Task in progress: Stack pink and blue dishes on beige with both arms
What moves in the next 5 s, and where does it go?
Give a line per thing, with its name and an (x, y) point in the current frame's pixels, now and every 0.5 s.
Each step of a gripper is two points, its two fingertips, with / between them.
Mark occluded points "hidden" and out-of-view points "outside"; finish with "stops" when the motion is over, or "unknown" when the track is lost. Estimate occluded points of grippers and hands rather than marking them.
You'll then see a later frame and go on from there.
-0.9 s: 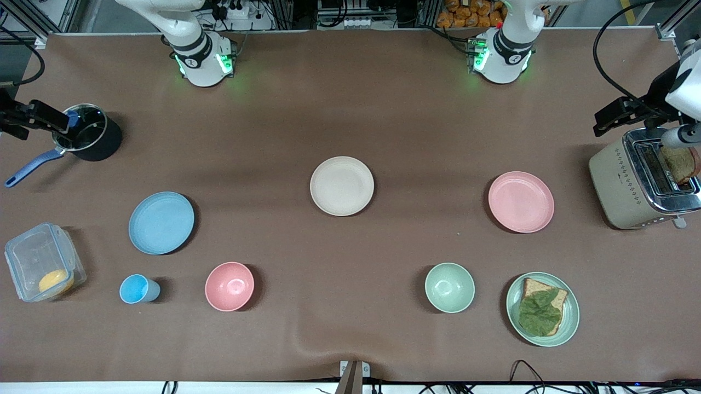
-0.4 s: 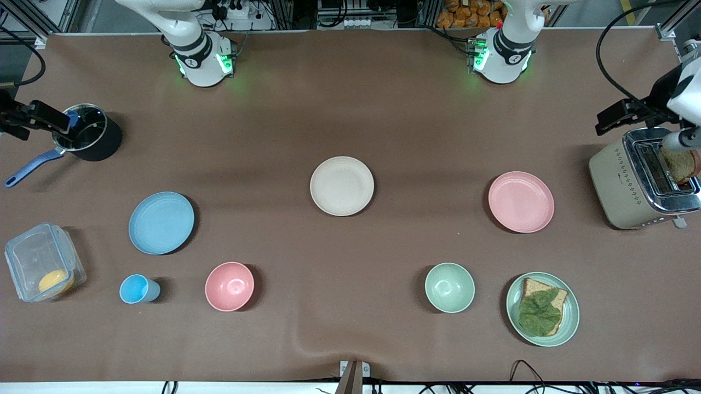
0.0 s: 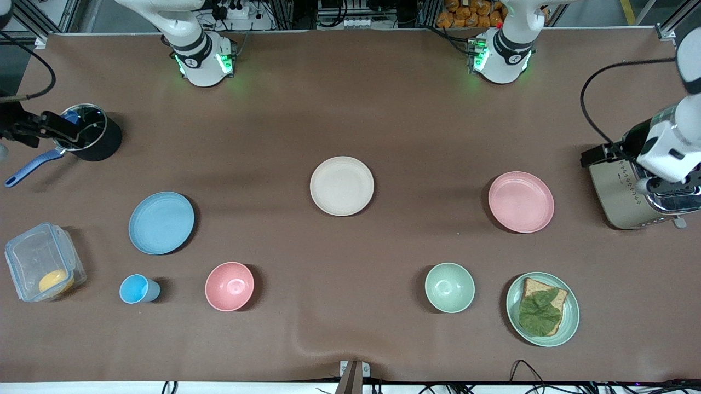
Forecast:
pink plate: (521, 201) (521, 201) (521, 201) (521, 201) (521, 201) (505, 207) (458, 204) (395, 193) (355, 185) (345, 183) (343, 184)
blue plate: (162, 223) (162, 223) (162, 223) (162, 223) (162, 223) (162, 223) (162, 223) (162, 223) (160, 221) (163, 212) (192, 199)
robot's left gripper: (583, 164)/(622, 157) (560, 191)/(590, 184) (547, 199)/(574, 193) (541, 201)/(564, 195) (545, 199)/(554, 197) (541, 202)/(543, 202) (492, 200)/(493, 199) (418, 183)/(420, 183) (381, 175)/(383, 174) (369, 170)/(370, 169) (367, 175)/(372, 174)
robot's right gripper: (41, 145)/(83, 145) (78, 176)/(114, 177) (91, 206)/(122, 208) (104, 219)/(132, 222) (114, 220)/(141, 224) (118, 219)/(144, 223) (130, 219)/(141, 220) (134, 220)/(135, 220) (126, 220)/(127, 220) (129, 210)/(130, 210) (147, 200)/(147, 200)

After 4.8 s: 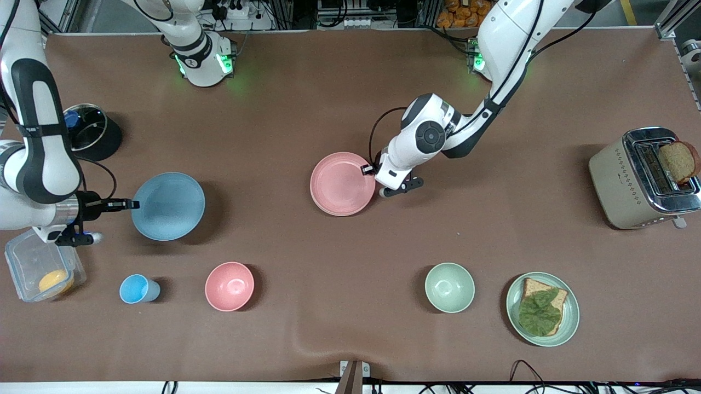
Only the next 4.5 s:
blue plate: (168, 206) (222, 190) (275, 175) (303, 177) (331, 179) (342, 181) stops
robot's left gripper: (369, 172)/(370, 171) (362, 184)/(378, 179) (431, 195)/(461, 185) (496, 166)/(534, 156) (535, 146)/(576, 137) (574, 138)/(619, 131) (576, 130)/(621, 123) (591, 126)/(638, 120) stops
robot's right gripper: (137, 204)/(137, 204) (165, 194)/(166, 194) (246, 183)/(246, 183) (294, 180)/(295, 180) (307, 181)/(308, 180) (312, 180)/(313, 180) (293, 185)/(313, 182) (206, 187)/(237, 183) (109, 180)/(145, 170) (85, 158)/(125, 153)

